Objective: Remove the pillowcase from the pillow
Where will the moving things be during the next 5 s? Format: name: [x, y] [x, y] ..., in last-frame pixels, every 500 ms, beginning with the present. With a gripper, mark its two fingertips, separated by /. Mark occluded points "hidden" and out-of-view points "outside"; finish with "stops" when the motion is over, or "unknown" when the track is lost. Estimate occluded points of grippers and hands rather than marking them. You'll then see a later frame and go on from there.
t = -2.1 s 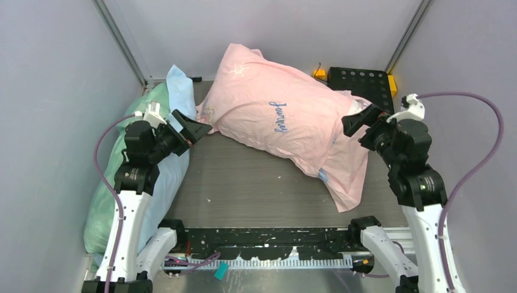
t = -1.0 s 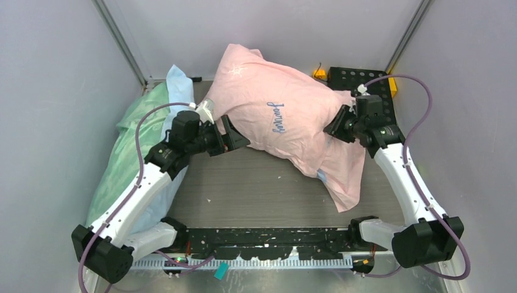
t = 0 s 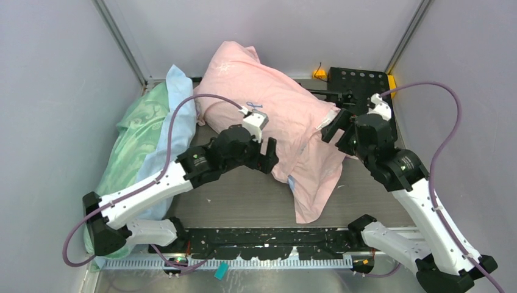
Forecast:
pink pillowcase: [271, 121] [271, 121] [271, 121] [271, 121] [271, 121] [271, 120] [271, 121] [261, 127] stops
white pillow: [271, 113] [271, 113] [271, 113] [272, 113] [272, 113] [275, 116] [278, 120] [267, 125] stops
robot's left gripper: [258, 150]/[278, 159] [281, 144]/[298, 155] [292, 139]/[307, 147] [298, 134]/[312, 142] [299, 137]/[306, 141] [286, 131]/[286, 131] [249, 126]/[249, 126] [231, 124]/[234, 125] [271, 141]/[288, 148] [280, 143]/[306, 151] [287, 141]/[295, 144]
robot's right gripper: [322, 130]/[345, 140] [324, 129]/[346, 140] [328, 138]/[341, 146] [336, 150]/[340, 152] [321, 145]/[337, 152] [334, 154]/[337, 156] [335, 163]/[335, 163] [302, 164]/[302, 164] [313, 158]/[323, 162] [318, 149]/[332, 155] [325, 163]/[327, 163]

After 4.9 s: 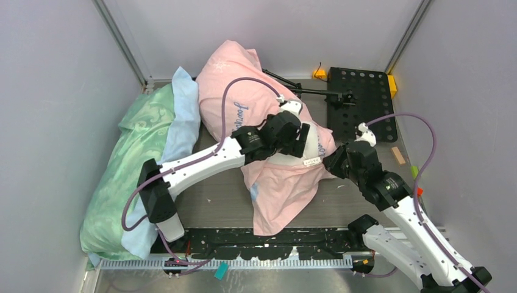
pink pillowcase: [261, 130] [261, 130] [258, 128] [256, 127] [256, 127] [255, 126] [254, 124] stops
white pillow: [267, 125] [267, 125] [263, 121] [262, 121] [262, 120] [262, 117] [259, 113] stops
robot's left gripper: [281, 140]/[303, 147] [282, 135]/[282, 135] [259, 125]/[260, 126] [258, 129]/[259, 129] [264, 127]/[264, 127] [262, 114]/[262, 114] [256, 104]/[257, 104] [257, 102]/[258, 102] [259, 102]/[260, 102] [263, 106]/[264, 106] [263, 99]/[263, 99]
robot's right gripper: [324, 160]/[326, 161] [328, 162]/[328, 162] [327, 161]/[327, 161] [319, 163]/[319, 163] [313, 159]/[326, 163] [299, 157]/[315, 157] [289, 170]/[302, 170] [292, 155]/[306, 151] [280, 146]/[291, 142] [276, 179]/[288, 175] [285, 143]/[305, 140]

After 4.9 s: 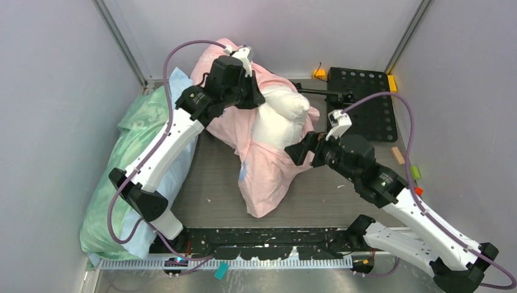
robot's left gripper: [263, 99]/[264, 99] [262, 103]/[263, 103] [238, 113]/[255, 113] [240, 171]/[262, 171] [246, 170]/[267, 161] [246, 173]/[265, 158] [246, 182]/[248, 180] [245, 191]/[246, 190] [254, 184]/[259, 183] [250, 171]/[263, 172] [267, 171]/[273, 173]
robot's right gripper: [285, 149]/[305, 146] [273, 138]/[289, 138] [279, 138]/[280, 138] [279, 139]/[280, 139] [276, 140]/[278, 140] [274, 140]/[276, 140] [276, 141]/[277, 141] [283, 134]/[284, 135] [286, 128]/[287, 128] [280, 129]/[282, 129] [279, 129]/[280, 130]

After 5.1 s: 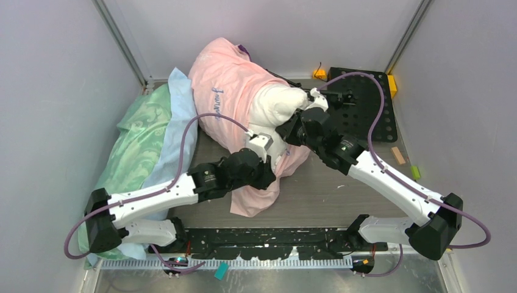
pink pillowcase: [242, 120] [241, 117] [243, 112] [250, 114] [264, 123] [266, 123] [267, 123] [267, 123] [260, 132] [252, 139] [245, 140]
white pillow: [254, 111] [256, 111] [265, 114] [280, 124] [287, 132] [291, 131] [291, 131] [294, 131] [297, 129] [293, 136] [289, 147]
robot's left gripper: [273, 176]/[275, 177] [270, 188]/[271, 189] [252, 176]/[253, 176] [236, 158]/[237, 158] [211, 140]/[230, 142] [232, 134]/[255, 141] [281, 146]/[301, 158] [292, 150]/[293, 150] [248, 121]/[248, 121] [238, 124]/[238, 124] [235, 128]/[235, 128]
robot's right gripper: [279, 129]/[280, 129] [279, 124]/[280, 124] [295, 121]/[297, 122] [324, 140]/[326, 140] [325, 140]/[350, 145] [329, 135]/[354, 140] [316, 169]/[337, 176] [323, 166]/[324, 167] [350, 148]/[351, 148] [342, 151]/[345, 152] [325, 143]/[349, 146]

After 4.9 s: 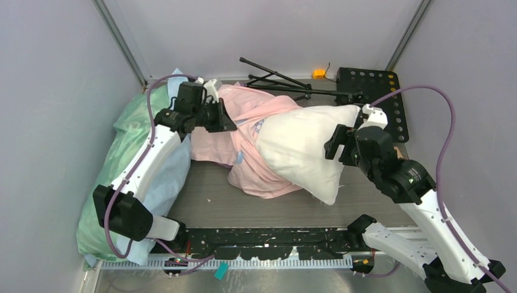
pink pillowcase: [245, 139] [247, 144] [249, 146] [248, 142] [243, 146] [235, 149] [233, 150] [232, 150] [231, 151] [231, 153] [238, 128]
white pillow: [289, 146] [291, 150] [292, 152] [292, 152] [289, 149] [279, 148] [279, 153] [279, 157] [278, 161] [279, 156] [281, 143]
robot's left gripper: [235, 127]/[236, 127] [236, 129]/[250, 131] [271, 113]/[291, 121] [275, 118]/[278, 119] [248, 114]/[248, 114] [242, 120]/[242, 120] [245, 129]/[246, 129] [240, 146]/[241, 146] [237, 155]/[237, 155] [239, 137]/[239, 137] [237, 154]/[238, 154]
robot's right gripper: [326, 145]/[350, 148] [309, 138]/[334, 138] [307, 143]/[327, 147] [318, 153]/[319, 153] [331, 151]/[331, 151] [326, 142]/[348, 144] [302, 135]/[325, 136] [297, 126]/[319, 126] [288, 142]/[305, 139] [299, 120]/[300, 120] [303, 133]/[303, 133]

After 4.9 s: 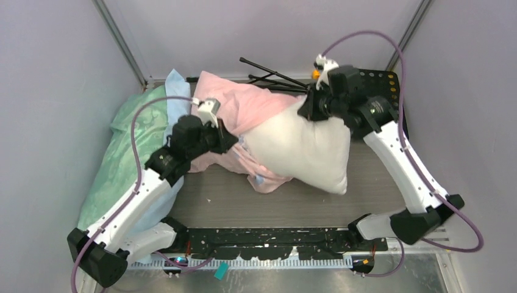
pink pillowcase: [238, 128] [237, 131] [237, 135] [237, 136] [235, 137] [228, 142] [223, 145] [221, 143] [221, 143] [222, 144] [227, 143]
white pillow: [282, 140] [277, 157] [277, 160] [277, 160] [278, 160] [277, 158] [279, 156] [276, 157] [276, 157] [279, 160] [289, 155]
robot's left gripper: [236, 138]/[237, 138] [224, 163]/[233, 164] [210, 126]/[234, 133] [246, 127]/[263, 139] [246, 128]/[248, 129] [217, 121]/[217, 121] [215, 125]/[216, 125] [210, 131]/[211, 131] [210, 133]/[211, 133] [210, 135]/[210, 135] [215, 122]/[215, 122]
robot's right gripper: [301, 112]/[301, 112] [297, 144]/[298, 144] [291, 149]/[291, 149] [290, 151]/[290, 151] [294, 148]/[294, 148] [320, 144]/[320, 144] [326, 142]/[337, 142] [318, 130]/[342, 126] [283, 132]/[306, 124] [305, 140]/[306, 140] [329, 127]/[329, 127]

